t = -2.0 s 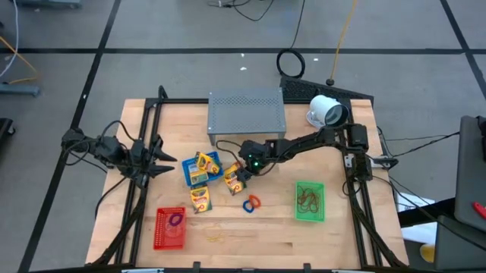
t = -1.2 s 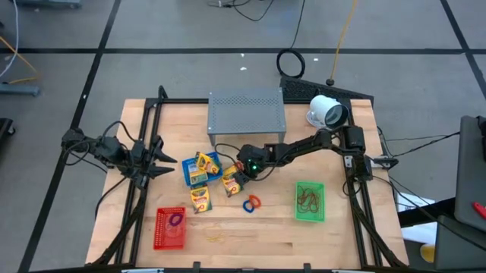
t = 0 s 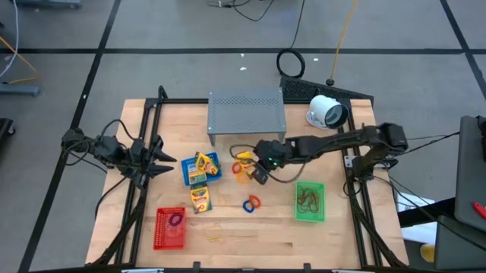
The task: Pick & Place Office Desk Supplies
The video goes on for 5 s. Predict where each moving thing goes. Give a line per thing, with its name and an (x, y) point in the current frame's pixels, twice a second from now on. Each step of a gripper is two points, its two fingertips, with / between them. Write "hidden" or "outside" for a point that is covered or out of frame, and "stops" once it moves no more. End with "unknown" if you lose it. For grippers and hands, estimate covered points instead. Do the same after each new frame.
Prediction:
yellow crayon box: (245, 162) (245, 168) (246, 174) (234, 175) (213, 167) (195, 160) (192, 159) (196, 159) (199, 157) (203, 158) (204, 158)
robot's left gripper: (177, 161)/(174, 169) (177, 156)/(175, 163) (178, 150)/(176, 156) (178, 150)/(176, 156) (177, 152)/(176, 159) (166, 151)/(164, 159) stops
robot's right gripper: (253, 165)/(253, 165) (250, 176)/(250, 176) (253, 175)/(253, 175) (238, 174)/(238, 174) (224, 168)/(224, 168) (204, 166)/(204, 166) (204, 156)/(204, 156) (205, 163)/(205, 163) (207, 158)/(207, 158) (213, 157)/(213, 157) (214, 154)/(214, 154)

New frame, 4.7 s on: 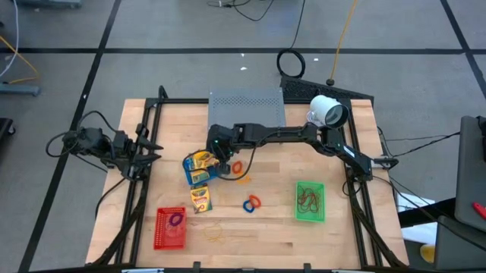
robot's left gripper: (164, 149)/(162, 157) (164, 149)/(162, 157) (164, 149)/(162, 157) (164, 149)/(162, 157) (165, 151)/(163, 159) (173, 160)/(170, 168) (182, 162)/(179, 170) (182, 162)/(180, 170) (188, 159)/(187, 167) (194, 156)/(193, 164) (194, 155)/(194, 163)
robot's right gripper: (214, 155)/(214, 155) (214, 159)/(214, 159) (214, 163)/(214, 161) (213, 158)/(214, 153) (211, 159)/(211, 153) (211, 165)/(212, 159) (213, 165)/(214, 159) (247, 161)/(248, 155) (263, 185)/(262, 179) (270, 198)/(269, 192) (262, 206)/(260, 201)

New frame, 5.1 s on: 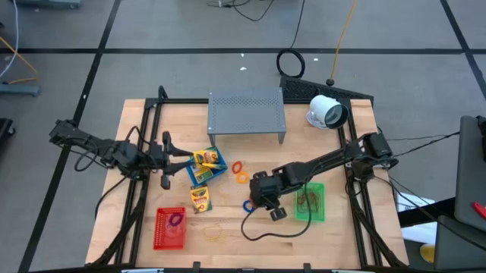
robot's left gripper: (194, 154)/(194, 162) (194, 154)/(194, 162) (194, 155)/(194, 163) (194, 155)/(194, 163) (194, 155)/(194, 163) (194, 155)/(194, 163) (194, 155)/(194, 163) (194, 155)/(194, 163) (195, 159)/(195, 167) (208, 167)/(207, 175) (212, 166)/(212, 175)
robot's right gripper: (260, 206)/(258, 201) (254, 207)/(252, 202) (254, 209)/(252, 204) (253, 208)/(251, 203) (254, 206)/(254, 205) (256, 205)/(255, 205) (254, 194)/(254, 194) (239, 192)/(239, 191) (224, 186)/(224, 185) (218, 180)/(218, 180) (217, 186)/(217, 186)

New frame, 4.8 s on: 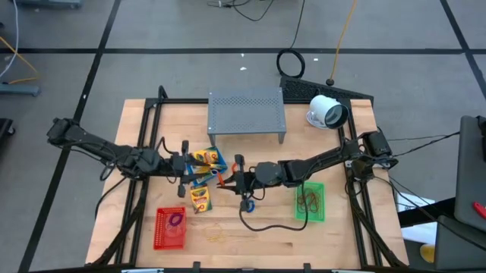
red-orange hair tie: (220, 180) (220, 181) (220, 181) (220, 181) (220, 181) (220, 181) (220, 181) (220, 182) (220, 182) (215, 183) (212, 186)
robot's left gripper: (211, 166)/(210, 174) (215, 167)/(215, 176) (216, 172)/(215, 180) (215, 173)/(215, 181) (215, 172)/(215, 181) (215, 173)/(215, 180) (215, 175)/(215, 176) (216, 174)/(216, 175) (215, 176)/(215, 176) (207, 178)/(207, 178) (206, 180)/(206, 180)

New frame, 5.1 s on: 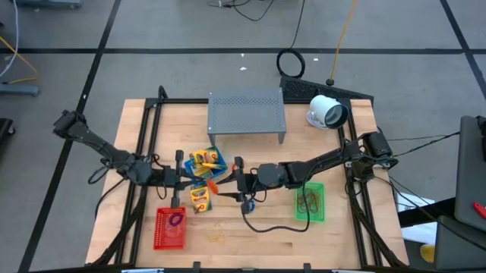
red-orange hair tie: (212, 187) (203, 195) (190, 210) (176, 226) (173, 228) (172, 230) (172, 231) (173, 232) hidden (175, 233) (175, 233)
robot's left gripper: (205, 181)/(205, 181) (198, 192)/(198, 192) (185, 211)/(185, 211) (169, 217)/(169, 217) (164, 221)/(164, 221) (167, 221)/(168, 225) (168, 222)/(168, 227) (178, 216)/(178, 223) (199, 219)/(198, 226) (209, 218)/(208, 225) (208, 226)/(206, 233)
robot's right gripper: (217, 193)/(216, 183) (217, 193)/(216, 183) (219, 187)/(219, 179) (219, 184)/(219, 176) (219, 184)/(219, 176) (219, 185)/(219, 176) (219, 185)/(219, 176) (219, 184)/(219, 176) (242, 172)/(244, 163) (275, 177)/(274, 168) (276, 180)/(275, 170)

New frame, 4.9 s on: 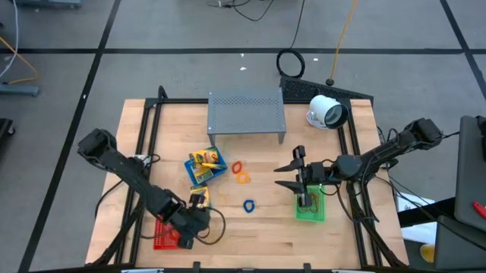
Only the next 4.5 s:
yellow rubber band: (213, 231) hidden hidden hidden hidden hidden hidden hidden hidden (320, 199)
robot's left gripper: (207, 223)/(205, 230) (213, 234)/(211, 240) (215, 235)/(213, 242) (217, 236)/(216, 243) (217, 237)/(216, 241) (220, 237)/(220, 237) (232, 218)/(232, 218) (269, 195)/(269, 195) (300, 193)/(300, 193) (319, 195)/(319, 195)
robot's right gripper: (276, 180)/(275, 170) (276, 179)/(275, 170) (276, 180)/(275, 171) (280, 187)/(278, 178) (283, 191)/(281, 182) (283, 191)/(281, 182) (284, 191)/(282, 181) (306, 207)/(304, 196) (331, 190)/(329, 178) (332, 189)/(330, 177)

